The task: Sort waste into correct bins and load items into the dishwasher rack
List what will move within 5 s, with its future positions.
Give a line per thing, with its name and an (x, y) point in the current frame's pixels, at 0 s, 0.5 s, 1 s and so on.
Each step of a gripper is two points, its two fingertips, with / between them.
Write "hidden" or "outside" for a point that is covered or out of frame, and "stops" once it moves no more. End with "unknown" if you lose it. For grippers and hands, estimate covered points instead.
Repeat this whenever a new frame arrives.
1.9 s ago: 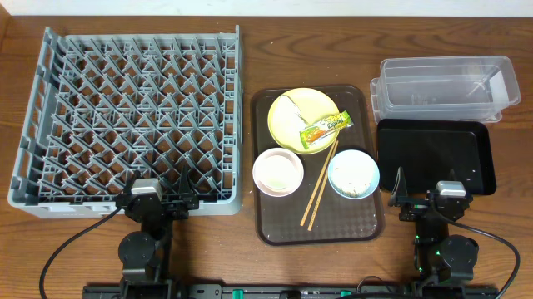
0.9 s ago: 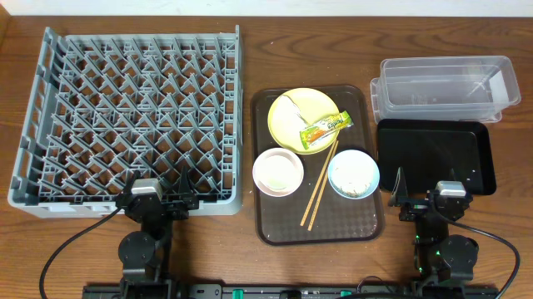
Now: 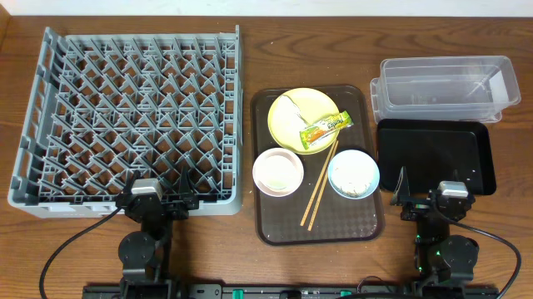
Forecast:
crumpled white napkin: (291, 111) (291, 111) (291, 111) (291, 111) (291, 111) (291, 111) (291, 111) (291, 111) (291, 111) (291, 109) (356, 91)
right gripper: (404, 167)/(456, 169) (410, 161)/(463, 164) (390, 152)/(405, 134) (348, 133)/(343, 110) (305, 121)/(297, 100) (288, 123)/(283, 101) (290, 118)/(287, 105) (306, 113)/(303, 99) (296, 115)/(294, 104) (291, 114)/(290, 105) (359, 98)/(358, 88)

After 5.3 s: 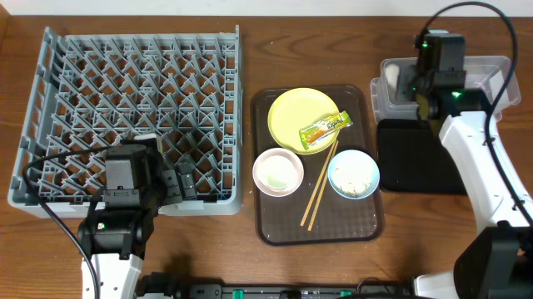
crumpled white napkin: (395, 81) hidden (414, 106) (414, 106) (414, 106) (414, 106) (414, 106) hidden (414, 106) stops
yellow-green snack wrapper: (326, 129) (326, 129) (326, 129) (326, 129) (346, 122) (380, 111) (414, 100) hidden (430, 96) stops
right gripper: (400, 88)/(399, 78) (368, 111)/(368, 82) (324, 132)/(322, 105) (307, 140)/(304, 122) (329, 130)/(326, 118) (365, 114)/(362, 103) (401, 98)/(397, 87) (381, 119)/(378, 101) (335, 168)/(344, 159) (326, 180)/(338, 174) (329, 171)/(338, 166)

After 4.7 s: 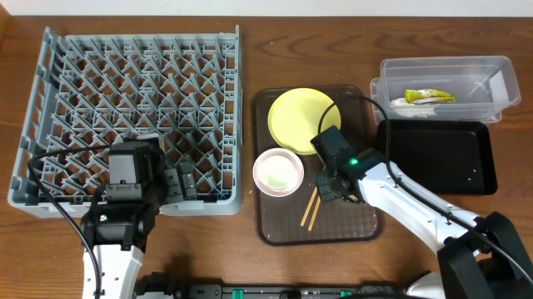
light blue bowl: (353, 174) (355, 157) (386, 141) (401, 143) (410, 147) (425, 148) (439, 148) (436, 146) (432, 144) (424, 139) (387, 115)
leftover rice: hidden hidden (390, 152) (412, 157) (420, 166) (423, 166) (425, 166) (427, 166) stops
right gripper: (326, 180)/(337, 175) (331, 164)/(339, 160) (374, 133)/(379, 139) (400, 131)/(406, 136) (416, 134)/(420, 141) (434, 136)/(436, 143) (452, 138)/(452, 145) (449, 135)/(450, 143) (445, 132)/(447, 139) (436, 129)/(438, 136) (391, 112)/(394, 119)

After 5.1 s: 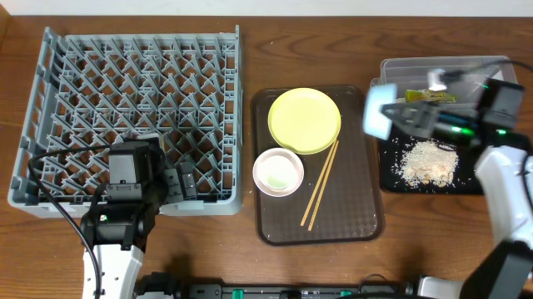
light blue bowl: (380, 110) (318, 97) (309, 113) stops
white cup: (278, 171) (278, 171) (278, 171) (278, 171) (278, 171) (286, 159) (301, 120) (286, 127) stops
left gripper: (136, 169)/(189, 166) (136, 169)/(189, 166) (136, 169)/(189, 166) (136, 169)/(189, 166) (136, 169)/(189, 166) (136, 169)/(189, 166) (223, 131)/(232, 145) (281, 131)/(280, 139) (291, 131)/(288, 138) stops
right gripper: (381, 109)/(386, 115) (303, 113)/(311, 115) (294, 126)/(301, 125) (286, 126)/(300, 133) (285, 167)/(294, 180) (291, 150)/(299, 164) (314, 115)/(316, 122) (305, 114)/(306, 123) (307, 114)/(309, 124) (301, 114)/(304, 125) (300, 112)/(304, 128)

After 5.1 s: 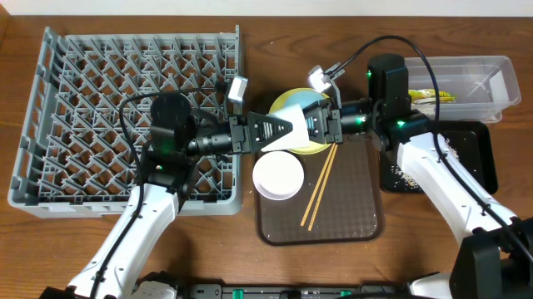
white cup: (285, 129) (246, 126) (167, 133) (160, 154) (166, 160) (171, 159) stops
pale pink bowl: (278, 174) (278, 174) (278, 174) (278, 174) (278, 174) (278, 174) (278, 174) (278, 174) (278, 174) (280, 169) (284, 156)
left gripper: (293, 127)/(290, 134) (254, 125)/(253, 134) (173, 131)/(178, 144) (165, 146)/(171, 160) (167, 142)/(178, 162) (175, 133)/(187, 159) (224, 140)/(229, 167) (284, 155)/(280, 180) (294, 162)/(290, 178) (301, 160)/(297, 172) (303, 146)/(299, 159)
right gripper: (301, 111)/(304, 129) (314, 118)/(320, 129) (348, 134)/(354, 144) (368, 131)/(372, 143) (362, 131)/(368, 144) (354, 129)/(361, 143) (363, 128)/(369, 145) (392, 126)/(392, 149) (406, 127)/(403, 151) (414, 127)/(410, 153) (414, 127)/(410, 153)

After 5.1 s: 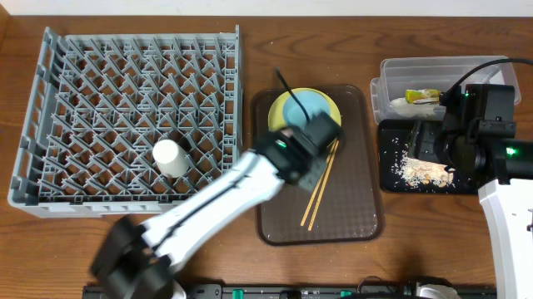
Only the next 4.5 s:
pale pink bowl: (285, 153) hidden (211, 41) (203, 48) (198, 56) (192, 62) (191, 70) stops
left gripper: (304, 143)/(300, 156) (246, 72)/(245, 83) (213, 37)/(210, 44) (201, 39)/(199, 46) (192, 45)/(191, 52) (181, 51)/(181, 58) (177, 49)/(175, 62) (173, 50)/(173, 65) (237, 80)/(244, 93) (302, 110)/(316, 121)

